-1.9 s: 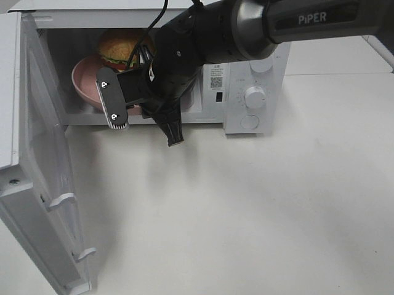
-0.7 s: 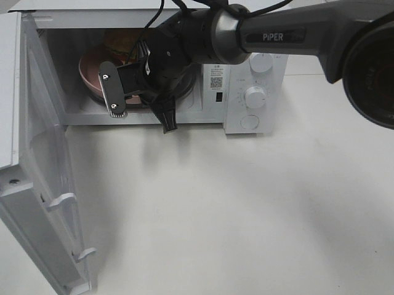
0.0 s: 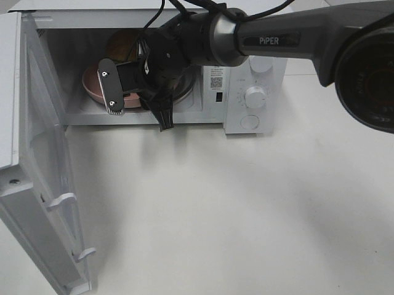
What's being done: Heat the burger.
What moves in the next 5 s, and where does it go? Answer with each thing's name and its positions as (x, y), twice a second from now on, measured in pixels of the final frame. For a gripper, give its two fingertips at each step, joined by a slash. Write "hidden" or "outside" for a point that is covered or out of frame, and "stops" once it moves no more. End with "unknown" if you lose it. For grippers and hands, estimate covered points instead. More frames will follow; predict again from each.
right gripper: (145, 93)/(146, 104) (149, 80)/(155, 114) (157, 75)/(164, 118) (166, 70)/(174, 123) (189, 70)/(187, 130) (230, 79)/(209, 136) (290, 90)/(261, 147) (325, 96)/(292, 154) outside outside outside

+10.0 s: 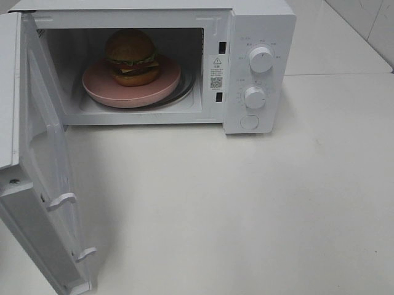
white microwave door: (38, 152) (38, 152) (38, 152) (39, 152) (43, 151) (65, 140) (102, 117) (118, 97) (126, 82) (126, 78) (126, 76)
left gripper: outside outside outside outside outside outside (55, 103)/(56, 110) (90, 96)/(92, 103) (125, 81)/(127, 89) (145, 62)/(149, 68) (161, 50)/(165, 56)

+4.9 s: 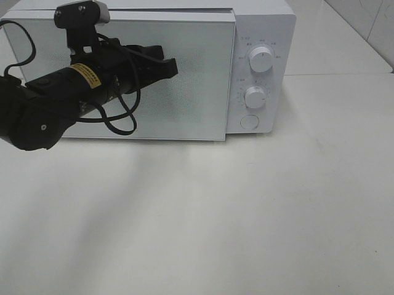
left gripper: (158, 50)/(163, 55) (170, 52)/(175, 57) (182, 53)/(187, 58) (191, 73)/(197, 78) (198, 105)/(206, 110) (143, 99)/(150, 104) (38, 73)/(44, 77) outside outside outside outside

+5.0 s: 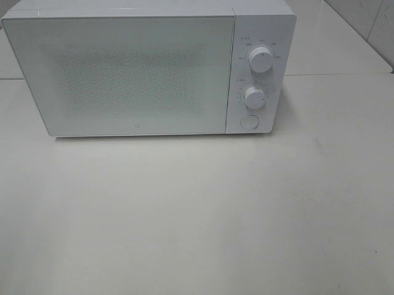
right gripper: outside outside outside outside outside outside outside (349, 89)/(389, 89) (327, 104)/(375, 105) (306, 120)/(362, 121) (285, 116)/(343, 119)

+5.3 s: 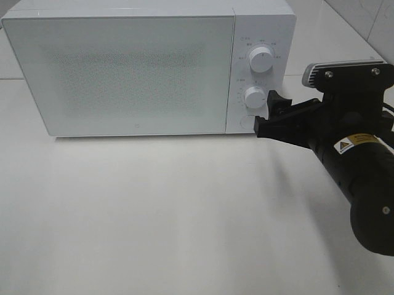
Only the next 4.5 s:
right gripper: (272, 96)/(328, 102) (250, 98)/(305, 101) (236, 95)/(289, 96) (234, 90)/(284, 92) (234, 92)/(281, 94) (236, 98)/(277, 98) (241, 98)/(270, 98) (244, 98)/(266, 98) (246, 95)/(264, 101) (249, 90)/(262, 106)

